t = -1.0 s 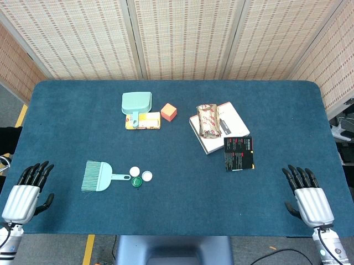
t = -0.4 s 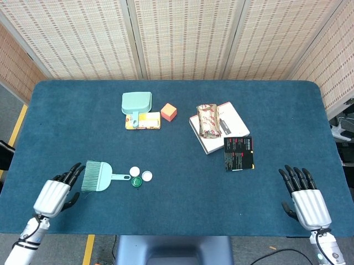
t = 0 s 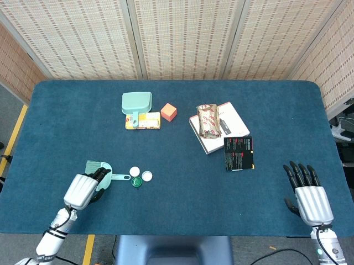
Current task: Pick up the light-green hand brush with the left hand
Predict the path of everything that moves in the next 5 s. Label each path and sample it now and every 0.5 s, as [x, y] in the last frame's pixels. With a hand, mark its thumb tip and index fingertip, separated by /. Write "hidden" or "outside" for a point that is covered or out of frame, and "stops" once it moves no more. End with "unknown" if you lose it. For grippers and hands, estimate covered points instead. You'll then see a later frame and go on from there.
light-green hand brush: [103, 176] [103, 176] [103, 176] [101, 178] [107, 169] [116, 170] [135, 177] [150, 178] [147, 173] [100, 167] [93, 173]
green bottle cap: [137, 182] [137, 182] [137, 182] [137, 182] [137, 182] [137, 182] [137, 182] hidden [160, 195] stops
white bottle cap: [134, 172] [134, 172] [134, 172] [134, 172] [134, 172] [134, 172] [134, 172] hidden [166, 176] stops
white bottle cap: [147, 176] [147, 176] [147, 176] [147, 176] [147, 176] [147, 176] [147, 176] hidden [163, 185] stops
left robot hand: [103, 189]/[110, 171] [116, 187]/[122, 169] [119, 185]/[126, 170] [118, 182]/[123, 170] [121, 174]/[123, 162] [123, 172]/[125, 160] [143, 178]/[145, 167] [158, 183]/[161, 172] [155, 181]/[159, 171] [113, 175]/[119, 161] [110, 181]/[116, 155]
right robot hand: [285, 199]/[284, 165] [287, 197]/[285, 164] [288, 196]/[288, 163] [288, 197]/[288, 163] [288, 197]/[287, 163] [288, 197]/[287, 164] [289, 198]/[289, 164] [291, 198]/[291, 164] [292, 198]/[292, 164] [287, 199]/[287, 165] [285, 200]/[284, 166]

